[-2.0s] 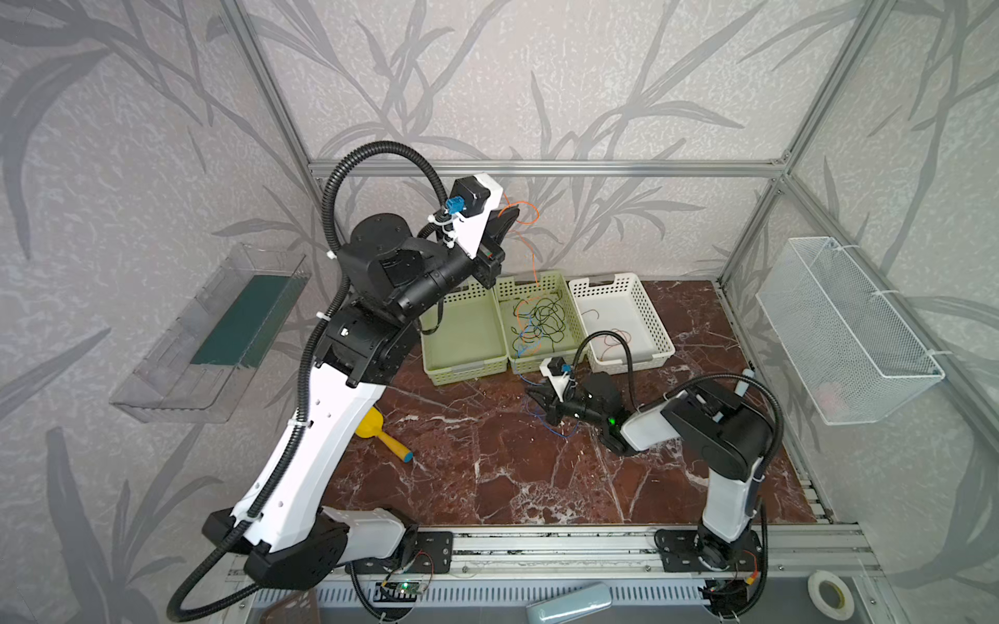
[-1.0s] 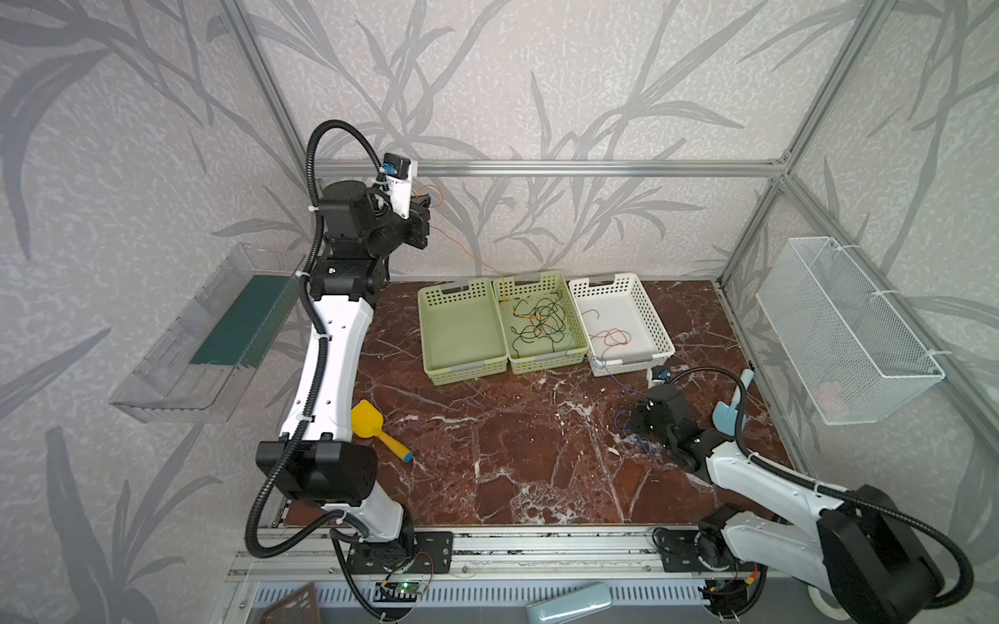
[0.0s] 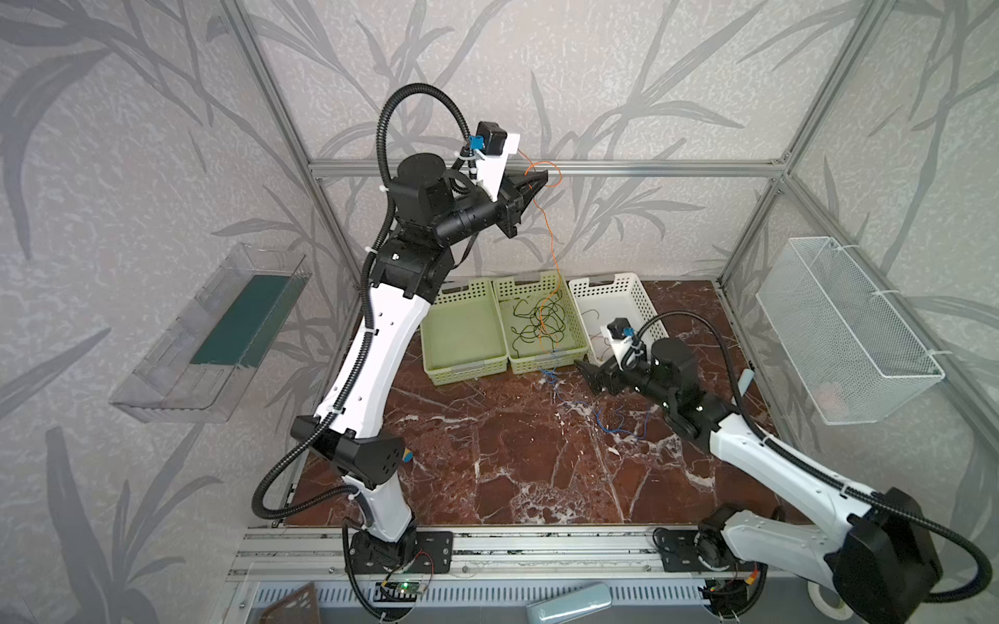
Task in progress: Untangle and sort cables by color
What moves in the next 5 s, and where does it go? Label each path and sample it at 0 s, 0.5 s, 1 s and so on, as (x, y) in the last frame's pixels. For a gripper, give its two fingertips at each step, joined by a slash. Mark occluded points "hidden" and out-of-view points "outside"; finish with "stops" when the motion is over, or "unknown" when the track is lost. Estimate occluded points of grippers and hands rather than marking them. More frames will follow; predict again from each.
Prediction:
orange cable: (549, 234) (567, 242) (583, 270) (599, 314) (602, 318) (604, 320) (605, 314) (606, 322) (606, 329) stops
blue cable: (589, 410) (589, 410) (599, 412) (616, 413) stops
robot's left gripper: (547, 176)/(547, 176) (566, 185)/(566, 186) (539, 226)/(550, 236) (528, 291)/(555, 316) (566, 306)/(585, 335) (595, 322)/(595, 323) (563, 367)/(563, 367) (562, 356)/(562, 356) (567, 350)/(568, 351) (568, 351)/(569, 351) (563, 357)/(564, 357)
robot's right gripper: (575, 362)/(606, 337) (539, 334)/(561, 312) (577, 295)/(577, 295) (598, 264)/(599, 263) (590, 276)/(590, 275) (592, 277)/(592, 276) (635, 244)/(635, 244) (618, 271)/(618, 270) (611, 308)/(635, 302) (612, 303)/(642, 298) (602, 336)/(630, 332)

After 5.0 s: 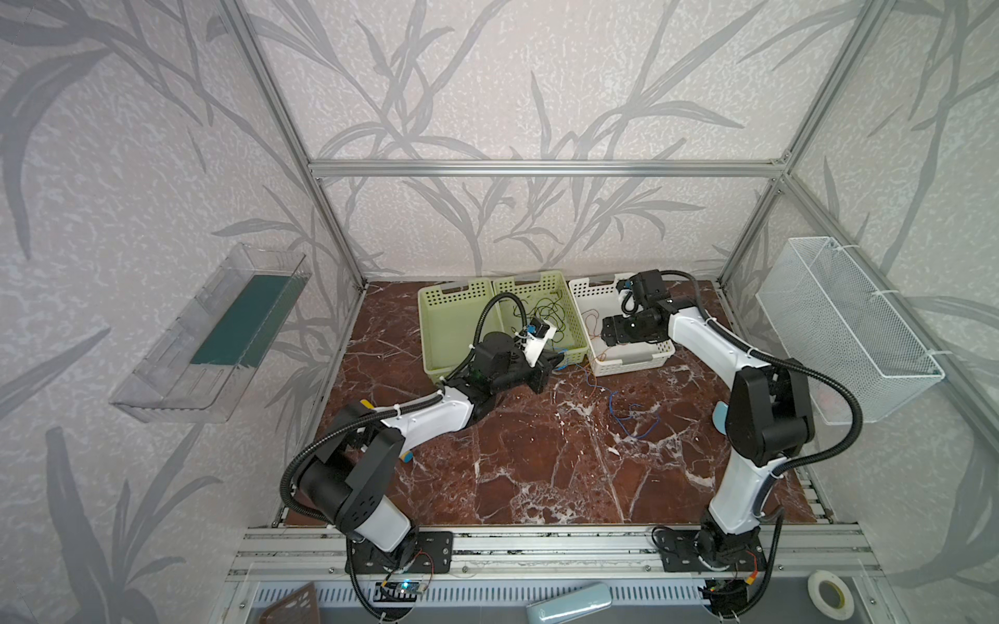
blue cable: (618, 412) (618, 412) (618, 412) (618, 412) (618, 412) (618, 412) (617, 410) (614, 405) (610, 400) (599, 391) (584, 379)
robot's right gripper: (602, 336)/(630, 332) (596, 344)/(620, 341) (606, 346)/(607, 346) (639, 284)/(640, 284) (615, 319)/(639, 316) (580, 360)/(604, 358) (571, 365)/(591, 367) (585, 347)/(585, 347) (622, 301)/(622, 302) (608, 302)/(628, 311) (617, 350)/(649, 350)

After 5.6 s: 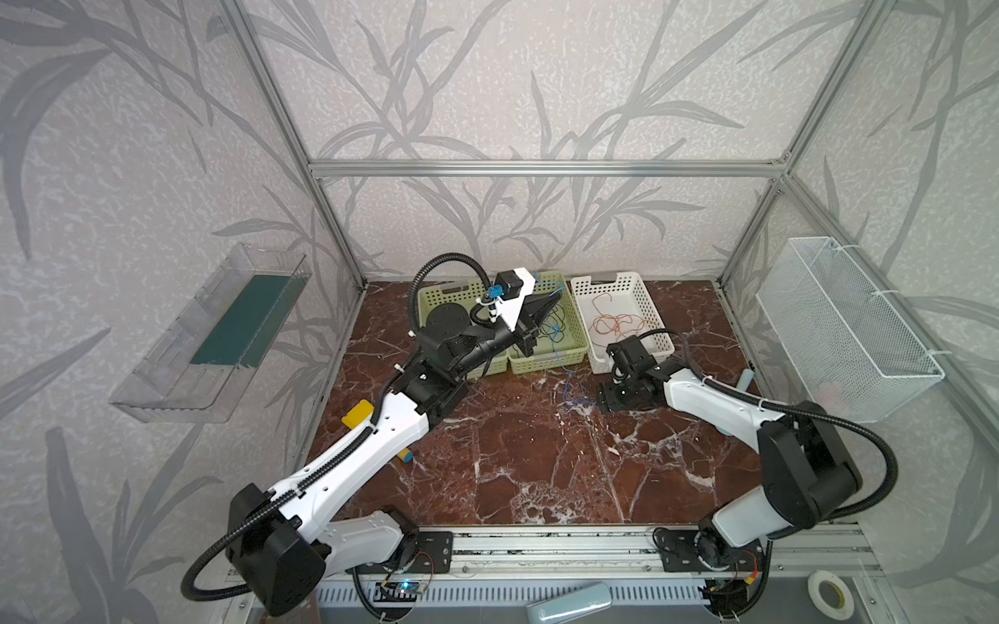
blue cable: (565, 365) (537, 348) (531, 339) (544, 309) (524, 262) (483, 232) (472, 257) (468, 295) (465, 331) (459, 343) (461, 340)
robot's left gripper: (559, 294)/(559, 295) (553, 249)/(553, 250) (555, 251)/(556, 252) (558, 245)/(559, 246) (535, 188)/(536, 189) (465, 141)/(466, 142) (450, 209)/(451, 210) (459, 275)/(459, 275) (450, 299)/(469, 300) (413, 288)/(451, 286) (399, 310)/(439, 308)
robot's right gripper: (599, 401)/(626, 397) (594, 408)/(613, 405) (540, 426)/(557, 404) (533, 412)/(541, 403) (541, 417)/(542, 416) (556, 421)/(557, 420) (559, 415)/(559, 414) (551, 377)/(551, 376) (504, 332)/(505, 331) (461, 326)/(465, 320) (460, 344)/(476, 321)

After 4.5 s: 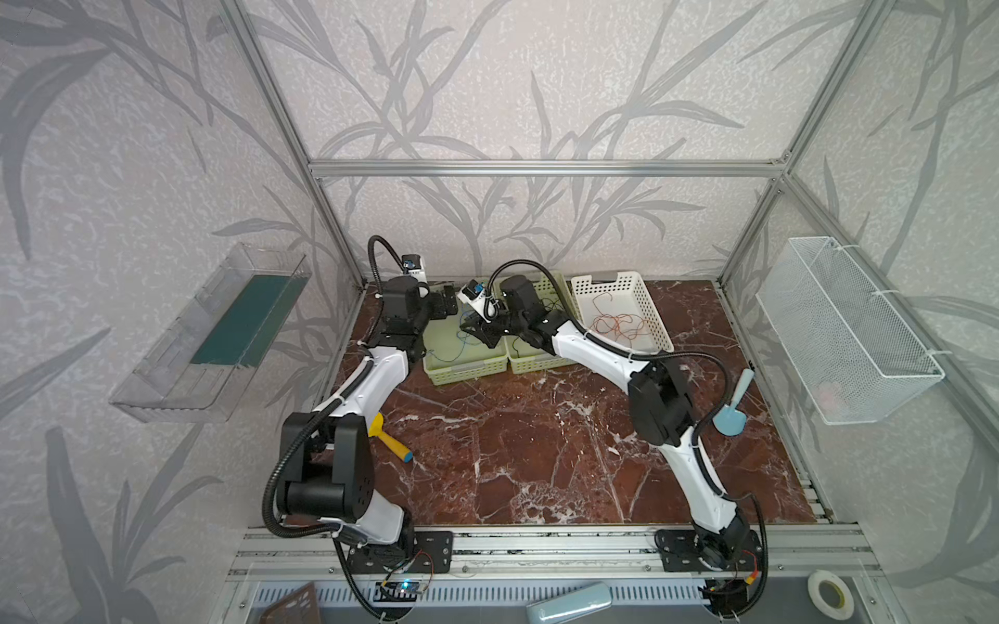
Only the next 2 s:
robot's left gripper: (413, 288)/(451, 286) (399, 310)/(439, 308) (396, 368)/(433, 365) (393, 360)/(431, 355) (391, 359)/(429, 353)
robot's right gripper: (461, 326)/(465, 320) (460, 344)/(476, 321) (574, 340)/(606, 318) (631, 380)/(665, 370) (628, 372)/(662, 361)

